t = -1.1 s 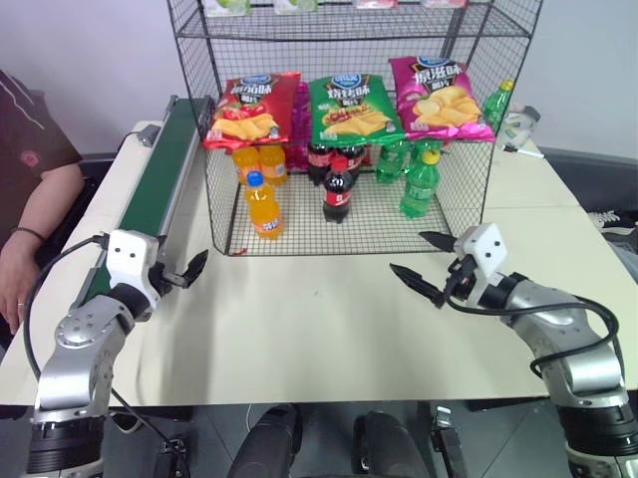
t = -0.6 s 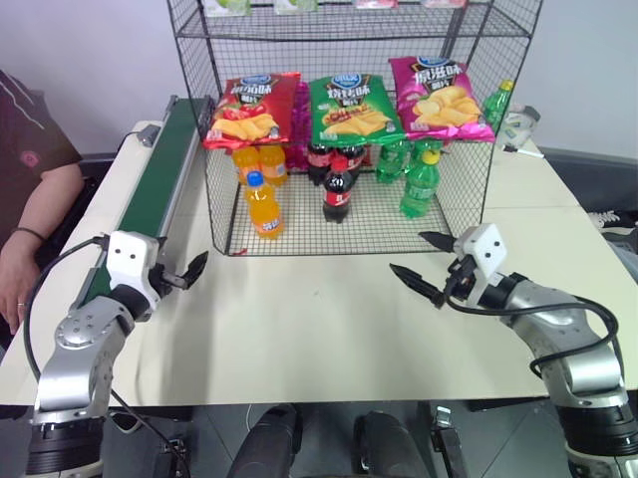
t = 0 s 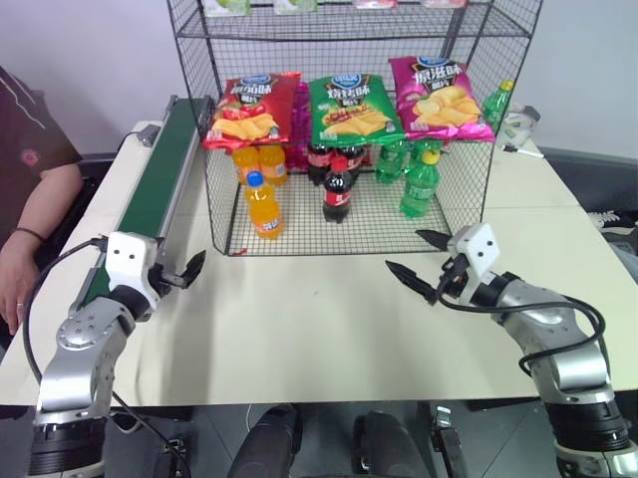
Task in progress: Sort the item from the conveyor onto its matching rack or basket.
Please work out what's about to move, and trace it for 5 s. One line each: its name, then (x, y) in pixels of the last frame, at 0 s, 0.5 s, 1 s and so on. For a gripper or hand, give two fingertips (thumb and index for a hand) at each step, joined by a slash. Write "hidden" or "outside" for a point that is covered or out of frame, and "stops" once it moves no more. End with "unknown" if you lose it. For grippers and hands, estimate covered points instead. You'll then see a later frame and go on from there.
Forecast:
orange soda bottle with blue cap: (263, 207) (263, 207) (263, 207) (120, 142) (133, 75) (170, 90) (166, 95) (162, 103) (157, 113) (151, 125) (144, 137)
left gripper: (140, 247)/(206, 249) (135, 250)/(201, 251) (129, 245)/(196, 244) (132, 247)/(199, 247) (86, 242)/(155, 238) (76, 236)/(144, 230) (76, 236)/(144, 229) (65, 253)/(135, 245) stops
right gripper: (385, 260)/(415, 231) (386, 256)/(419, 227) (394, 236)/(431, 210) (387, 245)/(421, 218) (370, 245)/(403, 218) (339, 256)/(367, 226) (332, 258)/(360, 227) stops
hand on the right: outside (125, 145)/(146, 139) (252, 183)/(270, 177) (88, 91)/(111, 84) (119, 45)/(133, 38) (158, 63)/(172, 46) outside outside outside outside outside

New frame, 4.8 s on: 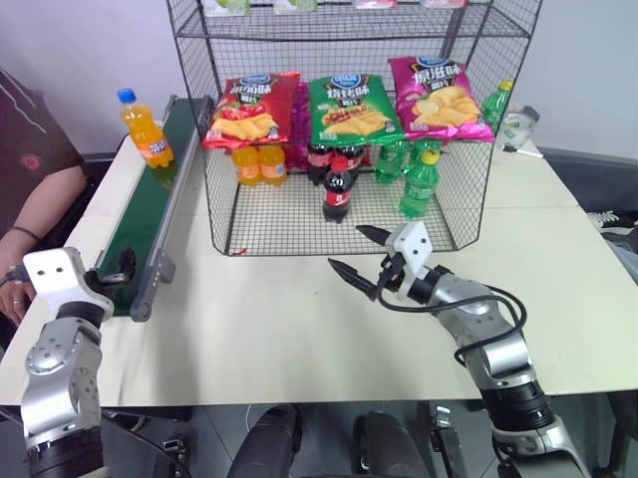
orange soda bottle with blue cap: (147, 131) (140, 144) (134, 157) (126, 172) (114, 194) (106, 212) (98, 230) (92, 245) (183, 200) (253, 202) (263, 208)
left gripper: (61, 254)/(131, 247) (66, 253)/(136, 247) (72, 253)/(141, 248) (71, 251)/(140, 246) (68, 242)/(137, 236) (65, 237)/(125, 230) (62, 232)/(114, 225) (60, 228)/(105, 220) (158, 187)/(203, 187) (237, 190)/(270, 190) (249, 196)/(278, 194)
right gripper: (327, 258)/(355, 226) (327, 257)/(355, 225) (327, 257)/(355, 225) (327, 257)/(355, 225) (327, 257)/(355, 225) (327, 256)/(355, 224) (326, 255)/(355, 224) (326, 255)/(355, 223) (331, 254)/(359, 220) (344, 248)/(375, 215) (344, 250)/(375, 217)
hand on the left: (37, 295)/(26, 320) (33, 298)/(23, 322) (28, 303)/(18, 324) (25, 294)/(20, 319) (18, 296)/(7, 315) outside outside outside outside outside outside

